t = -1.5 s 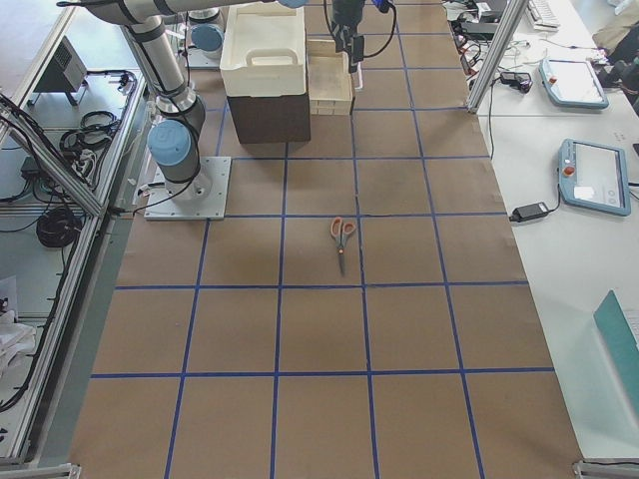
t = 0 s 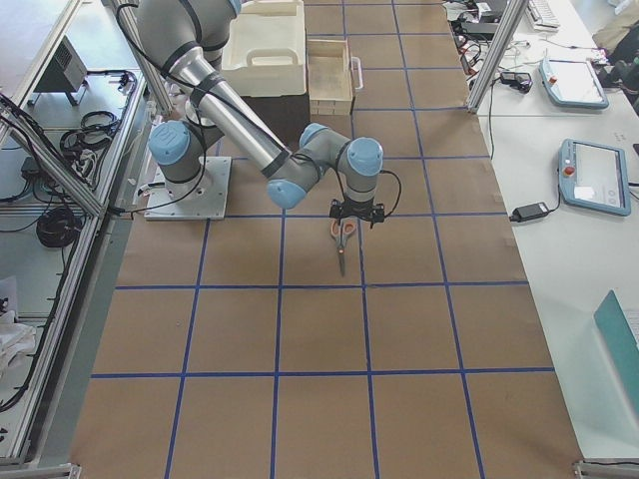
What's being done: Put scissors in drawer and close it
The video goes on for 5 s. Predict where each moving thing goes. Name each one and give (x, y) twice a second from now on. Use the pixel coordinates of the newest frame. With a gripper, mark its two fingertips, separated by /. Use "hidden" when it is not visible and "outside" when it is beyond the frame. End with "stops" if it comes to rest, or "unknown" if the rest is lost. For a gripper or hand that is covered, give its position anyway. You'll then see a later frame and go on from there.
orange-handled scissors: (341, 242) (341, 242) (341, 242) (342, 242) (344, 242) (350, 232) (359, 196) (354, 138) (348, 79) (343, 55) (337, 62)
robot's right gripper: (341, 223)/(371, 226) (335, 232)/(363, 232) (332, 235)/(360, 236) (330, 241)/(357, 242) (337, 244)/(349, 245) (345, 241)/(354, 241) (362, 192)/(372, 193) (370, 119)/(381, 120) (352, 68)/(361, 68) (337, 56)/(346, 57) (333, 63)/(341, 64)

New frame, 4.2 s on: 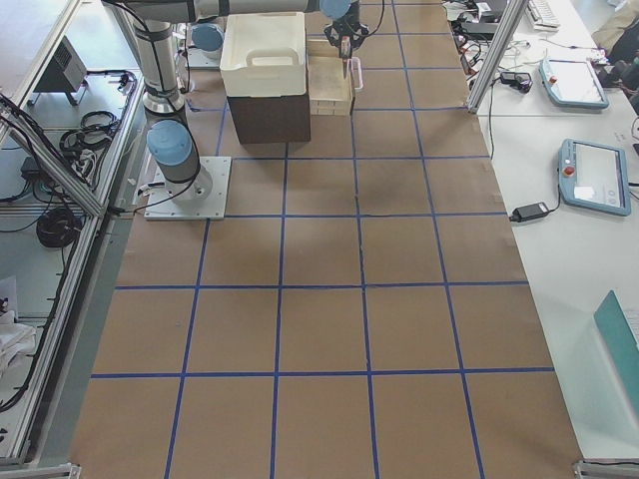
orange-handled scissors: (345, 52) (340, 58) (335, 65) (332, 69) (331, 72) stops
robot's right gripper: (342, 58)/(351, 59) (336, 58)/(344, 58) (330, 69)/(338, 69) (326, 69)/(334, 70) (324, 73)/(332, 73) (325, 74)/(333, 74) (325, 76)/(333, 76) (325, 77)/(333, 78) (320, 73)/(341, 73) (329, 59)/(354, 61) (347, 63)/(373, 72)

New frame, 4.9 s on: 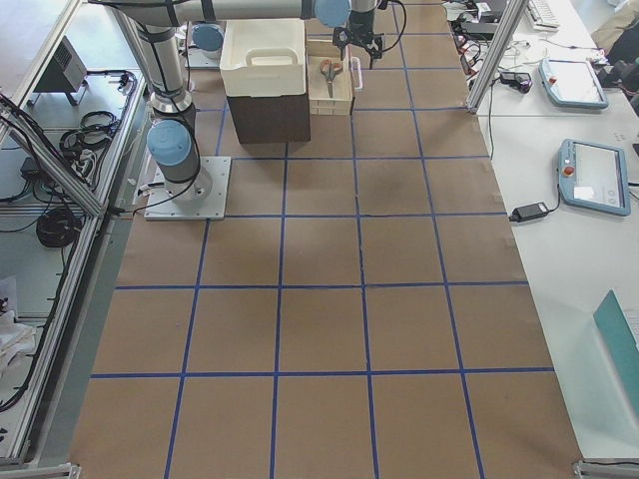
orange-handled scissors: (330, 77) (330, 77) (330, 77) (330, 77) (330, 77) (330, 77) (330, 77) (328, 77) (324, 76) (319, 76) (313, 75)
wooden drawer with white handle: (330, 78) (330, 78) (330, 78) (330, 78) (330, 78) (330, 78) (330, 78) (329, 78) (324, 77) (320, 77) (314, 76)
robot's left gripper: outside outside (370, 6)/(373, 21) (376, 37)/(380, 52) (373, 57)/(378, 71) (366, 62)/(371, 77) (360, 61)/(364, 77) (354, 60)/(359, 75) (349, 57)/(353, 72) (344, 55)/(348, 71) (339, 54)/(343, 71)
robot's right gripper: (344, 60)/(370, 68) (349, 62)/(364, 80) (346, 48)/(351, 67) (342, 48)/(347, 67) stops

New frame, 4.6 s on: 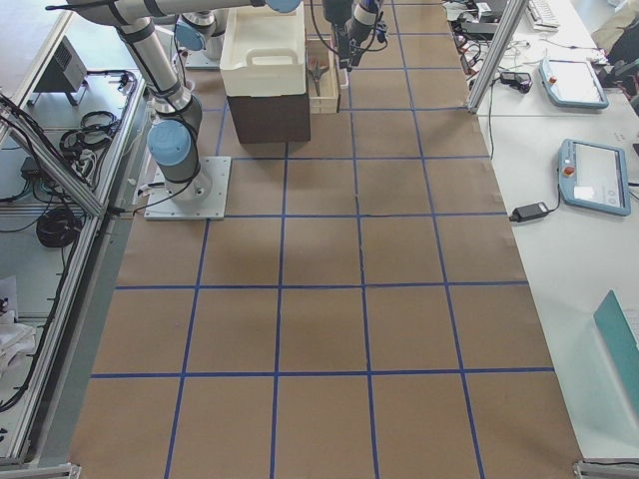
wooden drawer with white handle: (318, 77) (313, 76) (307, 76) (302, 76) (297, 76) (295, 76) stops
robot's left gripper: (343, 55)/(347, 71) (337, 53)/(340, 70) (331, 51)/(334, 68) (327, 52)/(329, 69) (322, 51)/(324, 69) (319, 51)/(321, 69) (317, 51)/(319, 69) (315, 50)/(317, 69) (315, 50)/(317, 68) (327, 49)/(330, 67) (362, 34)/(366, 47)

